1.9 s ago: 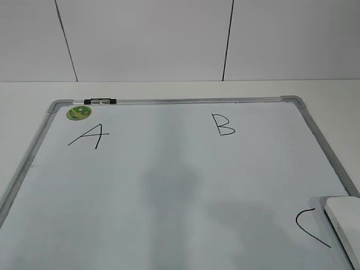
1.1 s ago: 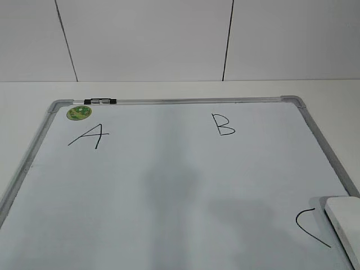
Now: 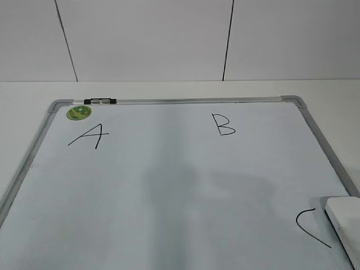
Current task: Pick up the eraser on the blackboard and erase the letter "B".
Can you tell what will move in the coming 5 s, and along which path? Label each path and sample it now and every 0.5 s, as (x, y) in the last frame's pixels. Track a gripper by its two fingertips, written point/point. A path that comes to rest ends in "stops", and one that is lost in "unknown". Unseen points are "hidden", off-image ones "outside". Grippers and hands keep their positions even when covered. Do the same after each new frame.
robot's left gripper: outside outside outside (31, 132)/(44, 133) (28, 138)/(40, 139) (37, 145)/(49, 145) (40, 154)/(52, 154) (47, 153)/(48, 153) stops

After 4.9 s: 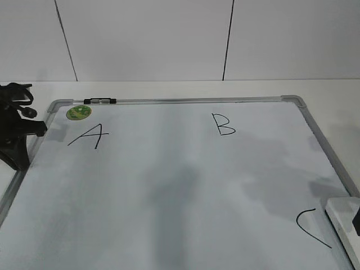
white board eraser: (358, 234) (358, 234) (358, 234) (358, 234) (358, 232) (351, 210) (329, 154) (302, 119) (265, 122) (241, 124) (240, 124)
robot's right gripper: outside (347, 240)/outside (346, 245)/outside (345, 249)/outside (345, 245)/outside (346, 243)/outside (334, 162)/outside (261, 106)/(289, 101) (227, 119)/(250, 115) (225, 124)/(247, 121) (221, 121)/(247, 117)

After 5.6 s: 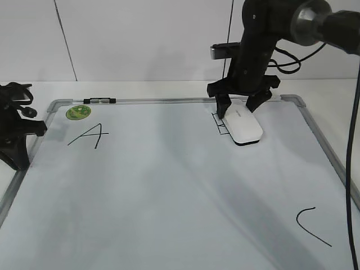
white board eraser: (240, 124) (240, 124) (240, 124) (240, 124) (240, 121) (232, 124) (201, 135) (234, 126) (247, 120) (208, 126) (205, 126)
robot's right gripper: (220, 115)/(246, 112) (220, 116)/(245, 113) (222, 124)/(248, 120) (223, 127)/(248, 123) (224, 123)/(247, 120) (220, 127)/(242, 123) (179, 141)/(201, 134) (216, 128)/(239, 120) (248, 120)/(272, 116) (185, 134)/(206, 126) (203, 125)/(225, 121)

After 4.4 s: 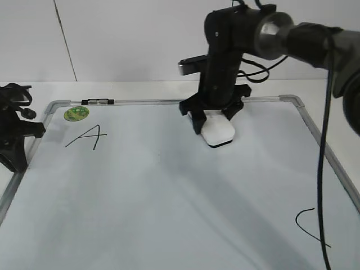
white board eraser: (213, 125) (198, 128) (225, 120) (232, 117) (214, 121) (246, 116) (280, 113) (297, 124) (306, 141) (308, 144) (310, 145)
robot's right gripper: (201, 130)/(224, 124) (187, 131)/(209, 125) (239, 117)/(262, 116) (179, 134)/(201, 128) (184, 131)/(206, 125) (221, 117)/(244, 114) (250, 111)/(276, 107) (294, 138)/(322, 136) (290, 141)/(318, 139) (293, 147)/(321, 145) (294, 148)/(321, 146)

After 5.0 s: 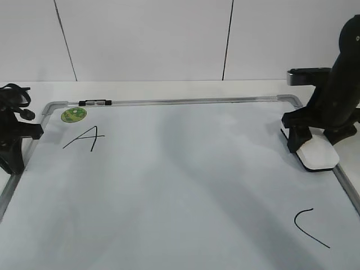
robot's left gripper: (42, 158)/(43, 158) (42, 158)/(43, 158) (42, 158)/(43, 158) (42, 159)/(43, 159) (36, 160)/(47, 160) (29, 131)/(44, 132) (1, 100)/(16, 100) outside outside stops
robot's right gripper: (294, 148)/(321, 146) (294, 148)/(321, 146) (293, 150)/(324, 148) (298, 127)/(330, 126) (297, 95)/(330, 94) (327, 37)/outside outside outside stops

